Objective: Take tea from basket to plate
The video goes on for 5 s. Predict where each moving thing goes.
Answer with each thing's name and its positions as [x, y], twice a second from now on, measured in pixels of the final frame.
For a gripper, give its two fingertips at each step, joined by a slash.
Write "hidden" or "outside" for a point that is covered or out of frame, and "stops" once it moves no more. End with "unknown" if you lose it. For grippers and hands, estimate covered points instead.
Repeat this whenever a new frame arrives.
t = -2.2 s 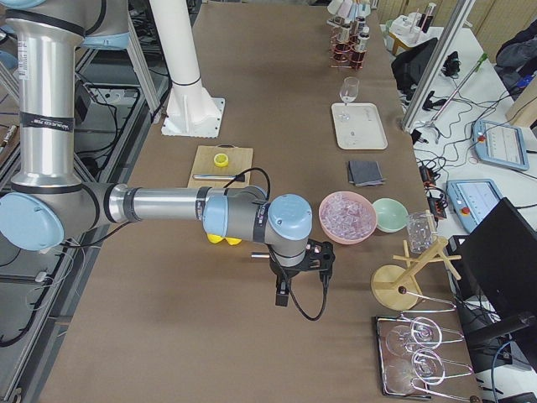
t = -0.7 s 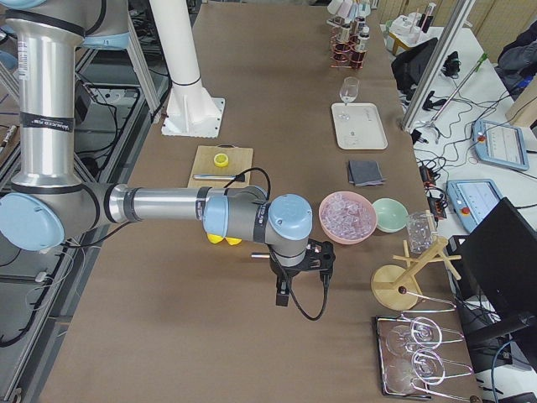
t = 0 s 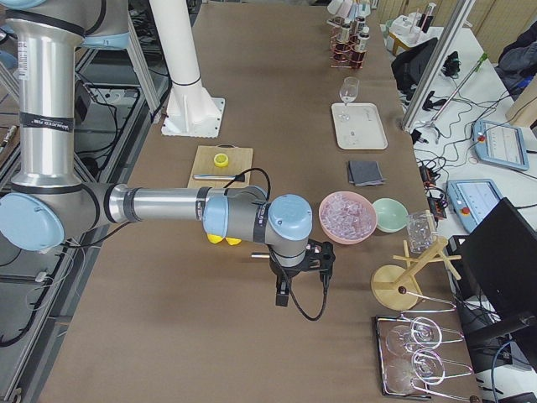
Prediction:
copper wire basket: [348, 40] [348, 40] [348, 40] [348, 40] [348, 40] [347, 34] [345, 27] [333, 30] [319, 35] [313, 48] [301, 62]
tea bottle with white cap: [359, 49] [359, 49] [359, 49] [359, 49] [359, 49] [357, 42] [355, 36] [344, 38] [331, 42] [325, 55] [313, 70]
tea bottle with white cap: [342, 41] [342, 41] [342, 41] [342, 41] [343, 40] [341, 33] [339, 25] [327, 26] [313, 29] [305, 44] [292, 59]
tea bottle with white cap: [357, 36] [357, 36] [357, 36] [357, 36] [357, 36] [356, 29] [355, 22] [345, 22] [333, 24] [325, 34] [311, 47]
robot's left gripper: outside outside outside/[371, 1] [353, 2]/[369, 3] [356, 3]/[364, 4] [358, 1]/[362, 2] outside outside outside [319, 1]/[324, 1] [301, 21]/[306, 21]

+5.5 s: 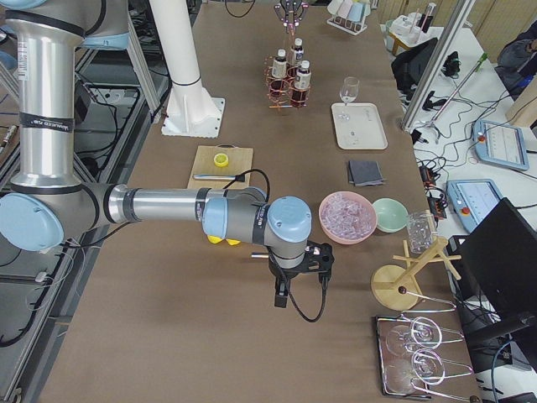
copper wire basket: [287, 76] [279, 84] [271, 92] [267, 98] [273, 99] [269, 103] stops
tea bottle with white cap: [300, 85] [292, 93] [284, 101] [281, 107] [287, 108] [279, 113] [272, 117] stops
tea bottle with white cap: [278, 74] [270, 81] [262, 89] [258, 95] [264, 97] [258, 100] stops
tea bottle with white cap: [295, 61] [288, 70] [282, 79] [278, 85] [283, 84] [281, 89] stops
robot's left gripper: [289, 35]/[294, 34] [283, 43]/[289, 43] [273, 51]/[279, 51] [269, 56]/[274, 57] [268, 60]/[274, 61] [263, 68]/[268, 69] [263, 69]/[268, 69] [265, 68]/[270, 68] [267, 67]/[272, 68] stops
robot's right gripper: [285, 268]/[281, 300] [286, 267]/[282, 299] [281, 271]/[277, 303] [282, 269]/[278, 301] [283, 268]/[279, 300] [283, 269]/[279, 301] [284, 269]/[281, 301] [288, 259]/[285, 290] [295, 211]/[291, 237] [303, 160]/[298, 181] [298, 126]/[290, 144]

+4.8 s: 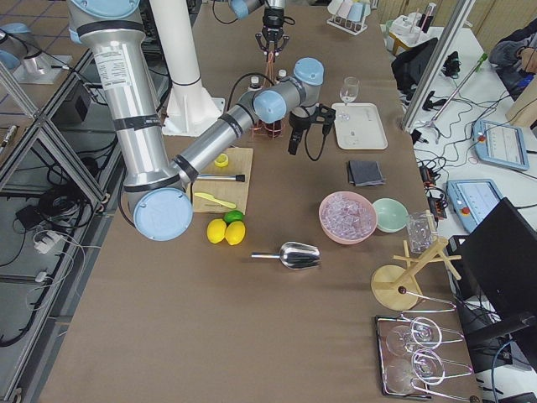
tea bottle with white cap: [274, 115] [274, 115] [275, 115] [275, 115] [275, 115] [275, 115] [275, 115] [274, 113] [273, 109] [278, 100] [287, 91]
robot's right gripper: [299, 133]/[292, 152] [293, 112]/[284, 128] [291, 91]/[282, 106] [282, 90]/[274, 103] [282, 91]/[274, 103] [278, 95]/[272, 103] [276, 96]/[272, 102] [274, 94]/[271, 99] [271, 89]/[269, 94] [278, 80]/[276, 85] [289, 69]/[286, 75]

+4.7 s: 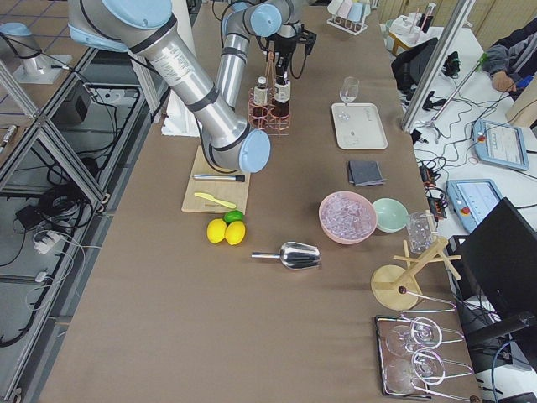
tea bottle with white cap: [281, 96] [291, 88] [301, 81] [318, 86] [332, 99] [347, 112] [358, 121] [362, 121] stops
robot's right gripper: [283, 76]/[281, 81] [292, 63]/[289, 69] [302, 55]/[299, 61] [320, 63]/[318, 69] [341, 81]/[340, 87] [354, 97]/[354, 103] [361, 104]/[361, 109] [363, 102]/[364, 107] [362, 98]/[364, 109] [358, 86]/[361, 101] [341, 98]/[346, 115]

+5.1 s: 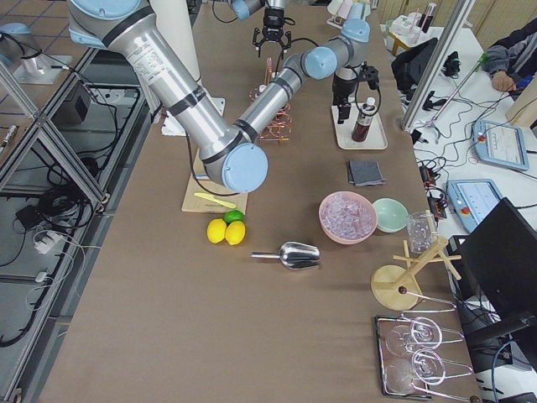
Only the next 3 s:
robot's right gripper: [335, 106]/[340, 123] [312, 137]/[317, 156] [294, 176]/[298, 200] [276, 211]/[277, 239] [267, 232]/[267, 260] [267, 244]/[268, 273] [271, 238]/[274, 266]

